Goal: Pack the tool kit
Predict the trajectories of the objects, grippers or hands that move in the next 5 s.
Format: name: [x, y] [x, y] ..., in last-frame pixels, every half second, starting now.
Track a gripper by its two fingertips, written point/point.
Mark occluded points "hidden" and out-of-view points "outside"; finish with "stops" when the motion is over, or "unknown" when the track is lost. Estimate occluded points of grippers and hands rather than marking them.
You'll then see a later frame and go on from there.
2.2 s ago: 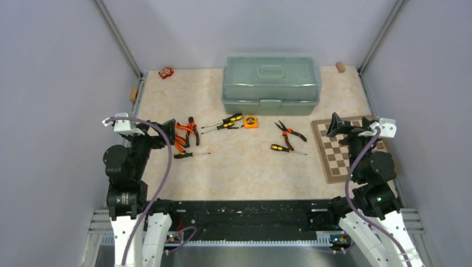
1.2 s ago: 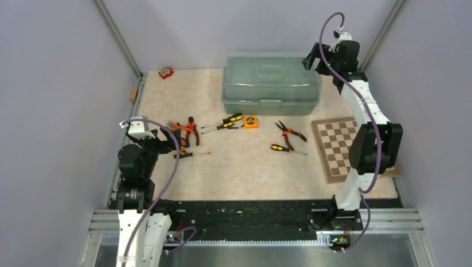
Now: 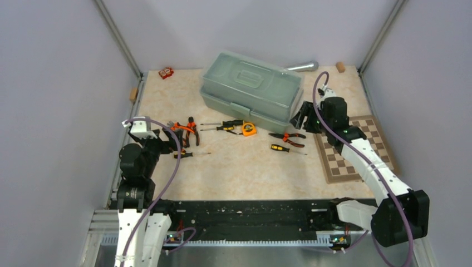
translucent green toolbox: [251, 91] [251, 91] [251, 91] [251, 91] [251, 91] [251, 91] [252, 91] [258, 91] [270, 102] [281, 110] [287, 111]
orange tape measure: [249, 129] [249, 129] [249, 129] [249, 129] hidden [244, 128] [244, 128] [244, 128] [235, 137] stops
orange and black needle-nose pliers: [288, 138] [288, 139] [286, 142] [279, 145] hidden [232, 149] stops
short yellow and black screwdriver: [287, 150] [287, 150] [282, 152] [253, 157] [226, 158] stops
tiny black screwdriver: [232, 132] [232, 132] [232, 132] [230, 132] [227, 131] [227, 131] [227, 131] [227, 131] [219, 134] hidden hidden
robot's left gripper: [160, 130]/[181, 128] [159, 130]/[181, 129] [160, 130]/[181, 129] [160, 130]/[182, 129] [164, 130]/[185, 128] [207, 107]/[222, 104] [222, 94]/[236, 86] [224, 88]/[237, 79] [244, 101]/[256, 94] [255, 125]/[267, 120] [251, 125]/[264, 121]
robot's right gripper: [292, 120]/[304, 123] [293, 129]/[300, 131] [282, 146]/[290, 147] [249, 159]/[257, 156] [221, 153]/[231, 147] [272, 81]/[290, 73] [279, 72]/[292, 66] [277, 85]/[288, 80] [282, 112]/[294, 111] [292, 118]/[308, 120] [297, 88]/[316, 91]

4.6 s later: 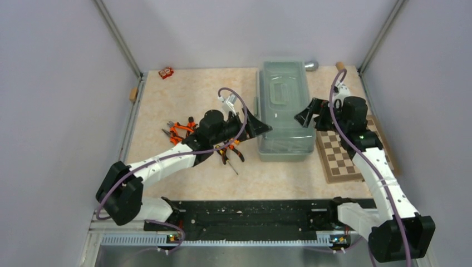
translucent green toolbox: [285, 111] [287, 111] [285, 116] [282, 121] [280, 122] [280, 123] [283, 122] stops
robot's left gripper: [260, 132]/[271, 127] [247, 117]/[260, 112] [268, 135]/[280, 130] [248, 128]/[259, 122] [242, 141]/[251, 133] [248, 137]/[254, 129] [252, 131]/[256, 124] [254, 124]/[257, 117] stops
robot's right gripper: [295, 116]/[313, 118] [294, 84]/[313, 87] [288, 92]/[305, 93] [286, 101]/[303, 100] [285, 105]/[303, 103] [286, 110]/[303, 107] [288, 110]/[306, 107] stops

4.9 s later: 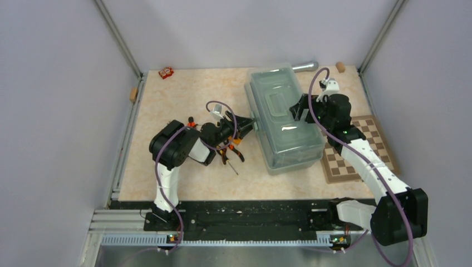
robot's left gripper: [255, 125]/[256, 119] [251, 125]/[254, 119] [251, 117]/[253, 114] [246, 129]/[251, 122] [248, 125]/[250, 116] [250, 122]/[251, 113] [251, 123]/[251, 114] [252, 126]/[251, 116] [252, 125]/[252, 115] stops

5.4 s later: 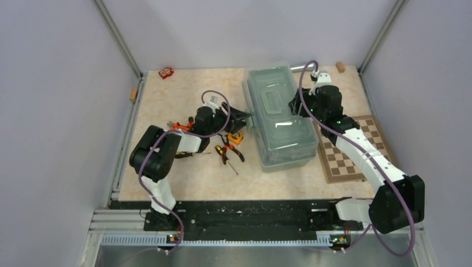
translucent green toolbox: [280, 117] [279, 117] [279, 117] [268, 120] stops
robot's left gripper: [248, 122]/[251, 114] [247, 122]/[251, 114] [245, 124]/[251, 113] [238, 124]/[249, 114] [221, 127]/[236, 118] [220, 127]/[237, 119] [212, 123]/[229, 114] [229, 126]/[238, 114] [232, 121]/[238, 109] [233, 121]/[238, 108] [236, 120]/[238, 107]
robot's right gripper: [288, 106]/[301, 105] [288, 105]/[300, 105] [287, 105]/[300, 104] [277, 110]/[290, 108] stops

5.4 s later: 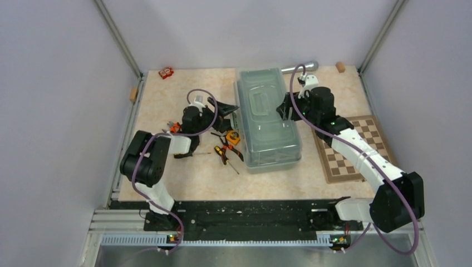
robot's left gripper: [236, 120]/[238, 107] [229, 125]/[238, 113] [218, 129]/[231, 119] [203, 121]/[218, 112] [185, 130]/[203, 121] [187, 132]/[204, 124] [189, 133]/[207, 125] [192, 132]/[209, 124] [213, 128]/[228, 122] [228, 121]/[244, 116] [234, 127]/[250, 122]
robot's right gripper: [277, 110]/[290, 108] [277, 110]/[290, 108] [277, 110]/[291, 108] [271, 112]/[285, 105] [256, 120]/[264, 108] [256, 114]/[262, 104] [261, 111]/[263, 107] [267, 102]/[270, 98] [251, 103]/[255, 100] stops

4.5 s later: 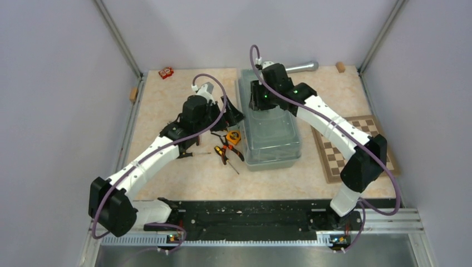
robot's left gripper: [228, 121]/[244, 116] [234, 127]/[251, 122] [232, 125]/[249, 119] [226, 119]/[243, 113] [225, 109]/[243, 103] [231, 107]/[249, 101] [237, 110]/[255, 106] [239, 111]/[256, 107] [238, 113]/[256, 108] [240, 113]/[257, 108] [243, 110]/[260, 104]
robot's right gripper: [250, 106]/[258, 104] [249, 103]/[255, 104] [249, 101]/[253, 102] [249, 93]/[252, 94] [259, 95]/[264, 96] [262, 96]/[268, 97] [259, 99]/[267, 101] [252, 99]/[260, 102] [253, 100]/[257, 102] [254, 103]/[262, 102] [267, 112]/[277, 106]

